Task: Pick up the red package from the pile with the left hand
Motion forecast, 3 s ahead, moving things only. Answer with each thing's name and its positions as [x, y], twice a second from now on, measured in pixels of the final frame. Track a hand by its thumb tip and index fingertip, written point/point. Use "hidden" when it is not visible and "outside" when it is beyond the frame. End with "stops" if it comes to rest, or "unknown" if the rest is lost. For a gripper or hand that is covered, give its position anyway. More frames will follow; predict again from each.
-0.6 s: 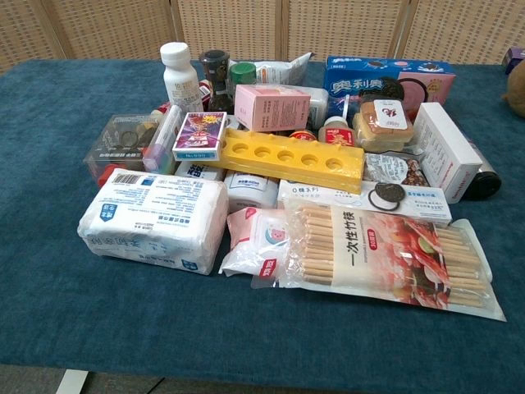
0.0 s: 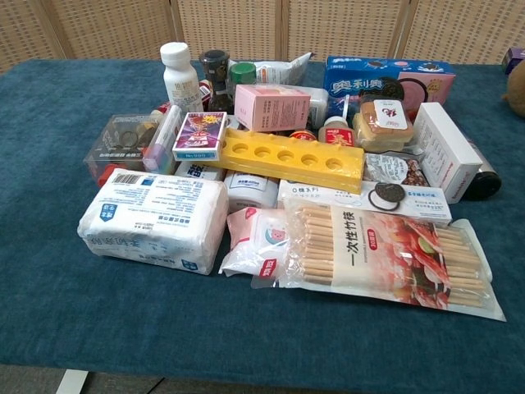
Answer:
clear plastic package with red and black contents: [125, 152] [125, 152] [125, 152] [126, 152] [120, 147] [89, 93] [56, 24]
red-labelled bottle with yellow cap: [176, 108] [176, 108] [176, 108] [176, 108] [174, 107] [169, 104] [166, 103]
left robot hand: outside [0, 144]/[29, 78] [64, 177]/[104, 108] [95, 181]/[136, 112] [94, 168]/[131, 106] [62, 104]/[94, 58] [28, 27]/[59, 0]

